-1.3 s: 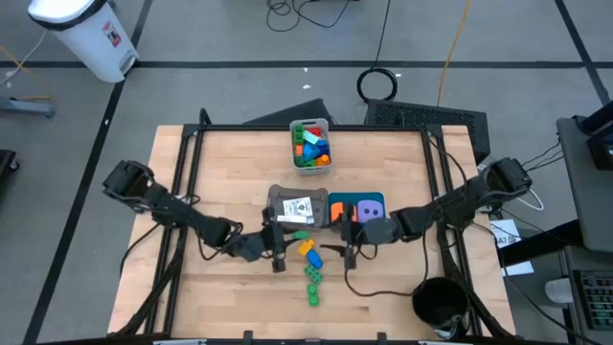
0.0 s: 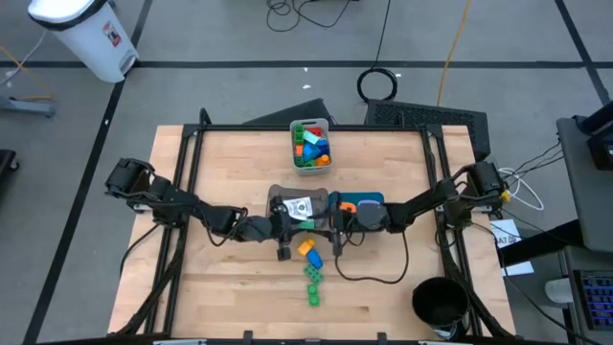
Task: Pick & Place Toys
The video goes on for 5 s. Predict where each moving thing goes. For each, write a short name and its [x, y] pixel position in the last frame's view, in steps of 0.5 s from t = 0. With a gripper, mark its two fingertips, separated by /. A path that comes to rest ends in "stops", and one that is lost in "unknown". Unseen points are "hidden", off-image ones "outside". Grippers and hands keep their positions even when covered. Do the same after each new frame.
dark green toy brick: [306, 224] [306, 217] [306, 210] [308, 196] [315, 154] [320, 149] stops
blue toy brick: [314, 259] [314, 259] [314, 259] [314, 259] [314, 259] [314, 259] [314, 259] [314, 259] [313, 261] [311, 265] [299, 273]
green eight-stud toy brick: [313, 274] [313, 274] [313, 274] [313, 274] [313, 274] [313, 274] [313, 274] [313, 274] [312, 276] [311, 279] [304, 293]
light green toy brick: [313, 295] [313, 295] [313, 295] [313, 295] [313, 295] [313, 295] [313, 295] [313, 295] [313, 296] [312, 298] [307, 315]
robot's left gripper: [306, 223]/[307, 228] [306, 220]/[307, 225] [298, 227]/[298, 232] [298, 223]/[298, 228] [297, 224]/[298, 229] [297, 224]/[298, 229] [297, 230]/[298, 235] [312, 245]/[312, 252] [323, 259]/[320, 271] [312, 261]/[310, 272] [306, 266]/[303, 277]
robot's right gripper: [307, 229]/[308, 218] [307, 226]/[307, 220] [310, 229]/[310, 223] [304, 194]/[305, 189] [314, 144]/[317, 141] [311, 149]/[318, 142] [308, 215]/[305, 199] [322, 255]/[320, 238] stops

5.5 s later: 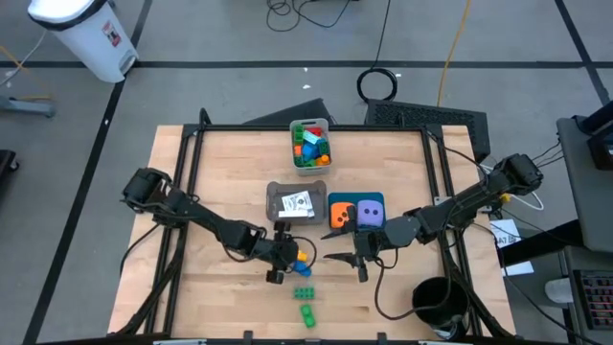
yellow toy brick: [300, 256] [300, 256] [300, 257] [301, 257] [300, 257] [297, 232] [297, 232] [298, 230] [299, 229] [301, 227] [308, 200]
robot's left gripper: [298, 248]/[296, 260] [298, 245]/[297, 260] [296, 246]/[294, 262] [297, 246]/[295, 262] [298, 251]/[296, 260] [296, 225]/[298, 233] [298, 225]/[300, 234] [299, 224]/[300, 233] [302, 222]/[303, 231] [301, 222]/[303, 231] [303, 199]/[306, 207]
robot's right gripper: [324, 255]/[321, 239] [324, 255]/[321, 239] [324, 255]/[321, 239] [324, 255]/[321, 239] [323, 254]/[321, 238] [316, 241]/[315, 226] [306, 230]/[307, 218] [299, 234]/[301, 216] [298, 231]/[300, 215] [299, 229]/[300, 213] [326, 231]/[325, 215]

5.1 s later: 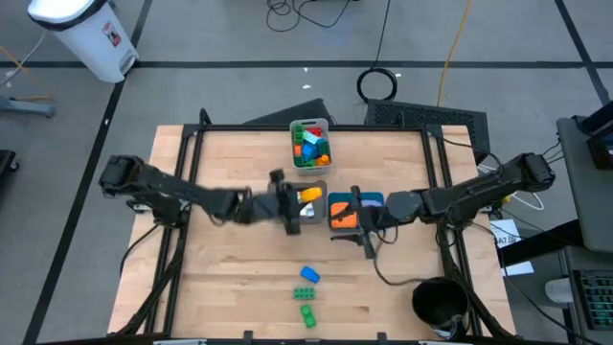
yellow toy brick: [309, 195] [309, 140] [302, 131] [304, 133] [307, 134] stops
blue toy brick: [309, 274] [309, 274] [309, 274] [309, 274] [309, 274] [309, 274] [309, 274] [309, 273] [306, 269] [305, 258] [308, 214]
robot's left gripper: [309, 190]/[312, 199] [308, 139]/[312, 145] [298, 133]/[307, 139] [303, 142]/[312, 152] [281, 185]/[282, 206] [264, 191]/[263, 212] [266, 209]/[263, 226] [266, 221]/[264, 235] [266, 223]/[264, 237] [266, 221]/[264, 235] [267, 207]/[267, 225]
robot's right gripper: [330, 236]/[327, 220] [332, 242]/[329, 228] [332, 241]/[329, 228] [332, 241]/[329, 229] [333, 242]/[330, 230] [323, 279]/[318, 265] [310, 298]/[307, 277] [309, 283]/[309, 265] [309, 278]/[309, 266] [307, 273]/[305, 263] [309, 220]/[309, 210]

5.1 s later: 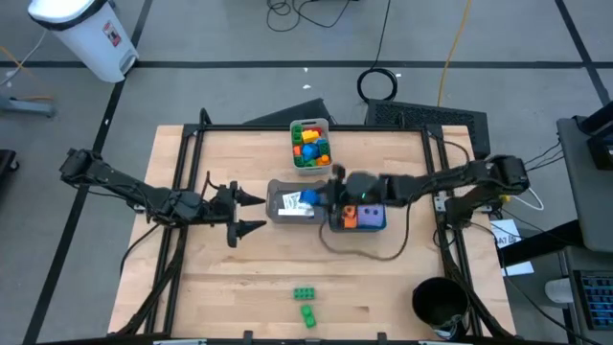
blue toy brick: [310, 196] [311, 171] [311, 148] stops
light green toy brick: [307, 315] [307, 315] [307, 315] [307, 315] [307, 315] [307, 315] [307, 315] [307, 315] [319, 304] [319, 292] [319, 287]
robot's left gripper: [267, 202]/[267, 222] [266, 194]/[268, 218] [266, 187]/[270, 211] [266, 183]/[270, 207] [266, 184]/[270, 207] [266, 190]/[270, 208] [291, 244]/[289, 263] [310, 283]/[305, 307] [315, 274]/[314, 296] [316, 254]/[320, 275] [305, 273]/[306, 297]
robot's right gripper: [310, 205]/[311, 196] [315, 156]/[318, 149] [316, 151]/[322, 142] [311, 173]/[317, 156] [313, 237]/[310, 216] [320, 271]/[314, 248] [325, 283]/[318, 260] [333, 300]/[324, 276] stops

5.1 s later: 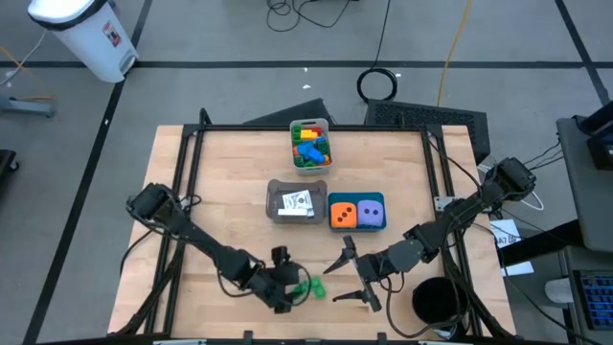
green eight-stud toy brick: [303, 287] [303, 287] [304, 286] [304, 286] [301, 281] [297, 266] [302, 197] [307, 149] [302, 136] stops
robot's left gripper: [302, 269]/[304, 292] [302, 270]/[306, 292] [304, 265]/[308, 287] [303, 272]/[305, 294] [298, 271]/[299, 282] [300, 265]/[300, 275] [305, 190]/[308, 200] [309, 147]/[313, 155] [298, 131]/[303, 136] [295, 124]/[306, 134] [299, 152]/[305, 167]
robot's right gripper: [333, 299]/[324, 275] [332, 298]/[324, 274] [328, 289]/[322, 264] [328, 289]/[322, 264] [328, 289]/[322, 264] [328, 289]/[322, 264] [327, 287]/[321, 262] [318, 266]/[314, 242] [310, 241]/[308, 218] [308, 227]/[306, 205] [310, 236]/[308, 215]

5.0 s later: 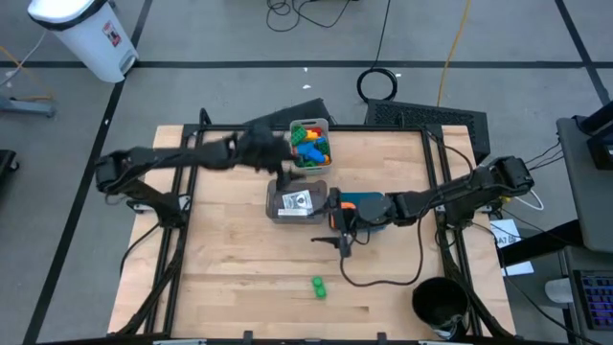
light green toy brick: [319, 287] [319, 287] [319, 287] [318, 281] [317, 279] [312, 273] [304, 264] [301, 212] [309, 145] [315, 136] [314, 137]
robot's left gripper: [300, 157]/[305, 172] [277, 183]/[280, 201] [268, 215]/[264, 233] [267, 218]/[264, 233] [267, 219]/[264, 232] [267, 219]/[264, 231] [267, 214]/[264, 234] [267, 211]/[265, 235] [267, 210]/[265, 235] [268, 195]/[269, 219] [253, 182]/[253, 207]
robot's right gripper: [311, 238]/[308, 216] [321, 275]/[315, 253] [317, 298]/[317, 275] [319, 288]/[323, 269] [320, 282]/[321, 271] [315, 294]/[315, 284] [309, 277]/[309, 267] [300, 220]/[302, 212] [310, 147]/[314, 141] [309, 145]/[318, 136] [321, 173]/[324, 157]

